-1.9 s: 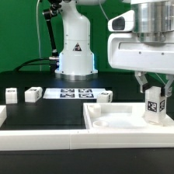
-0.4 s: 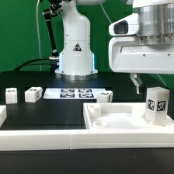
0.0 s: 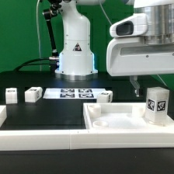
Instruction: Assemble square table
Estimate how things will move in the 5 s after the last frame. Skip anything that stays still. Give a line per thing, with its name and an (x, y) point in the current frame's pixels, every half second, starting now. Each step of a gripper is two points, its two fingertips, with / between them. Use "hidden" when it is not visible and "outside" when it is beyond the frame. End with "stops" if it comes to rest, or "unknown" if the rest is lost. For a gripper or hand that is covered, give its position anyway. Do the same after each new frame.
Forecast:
gripper: (145, 95)/outside (145, 99)/outside (151, 98)/(168, 94) (152, 98)/(165, 95) (149, 97)/(165, 97) (150, 96)/(164, 98) (152, 95)/(162, 99) (149, 95)/(172, 101) (146, 98)/outside (144, 98)/outside (145, 100)/outside

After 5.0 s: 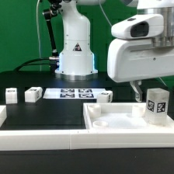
gripper: (145, 100)/outside (150, 100)/(169, 96) (150, 99)/(165, 98) (149, 98)/(164, 99) (150, 97)/(161, 101) (150, 97)/(158, 101) (146, 95)/(168, 102) (141, 97)/(172, 100) (143, 100)/outside (144, 102)/outside (149, 102)/(166, 98)

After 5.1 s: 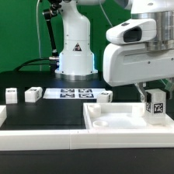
gripper: (150, 101)/(164, 99) (148, 101)/(164, 100) (149, 100)/(163, 102) (151, 99)/(162, 103) (153, 99)/(160, 103) (149, 97)/(166, 105) (146, 98)/outside (143, 101)/outside (143, 102)/outside (142, 104)/(171, 98) (149, 103)/(165, 100)

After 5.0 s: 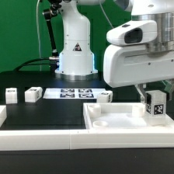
gripper: (149, 103)/(165, 100) (149, 102)/(164, 101) (149, 101)/(163, 103) (151, 100)/(162, 104) (148, 100)/(166, 105) (142, 100)/(172, 104) (143, 102)/outside (141, 104)/(170, 100) (147, 104)/(162, 100) (148, 103)/(162, 101) (148, 102)/(163, 102)

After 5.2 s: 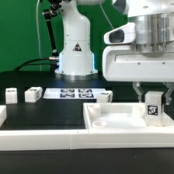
white table leg with tags: (154, 110) (155, 110) (155, 110) (156, 110) (157, 110) (157, 110) (157, 110) (156, 110) (154, 110) (152, 110) (149, 110)
white square tabletop: (125, 118) (125, 118) (125, 118) (125, 118) (125, 118) (125, 118) (125, 118) (125, 118) (123, 118) (122, 118) (120, 117)
gripper: (148, 102)/(163, 103) (150, 101)/(162, 104) (153, 101)/(162, 104) (149, 101)/(166, 107) (144, 102)/outside (143, 103)/outside (143, 104)/outside (151, 104)/(165, 102) (150, 103)/(165, 102) (144, 102)/(159, 104) (138, 99)/(164, 102)

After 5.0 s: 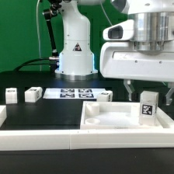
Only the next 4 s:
gripper: (138, 99)/(164, 102) (126, 91)/(160, 92) (126, 91)/(160, 92) (103, 83)/(134, 82) (101, 82)/(131, 82) (91, 85)/(117, 86) (90, 85)/(115, 86) (85, 88)/(109, 89) (86, 89)/(109, 89)

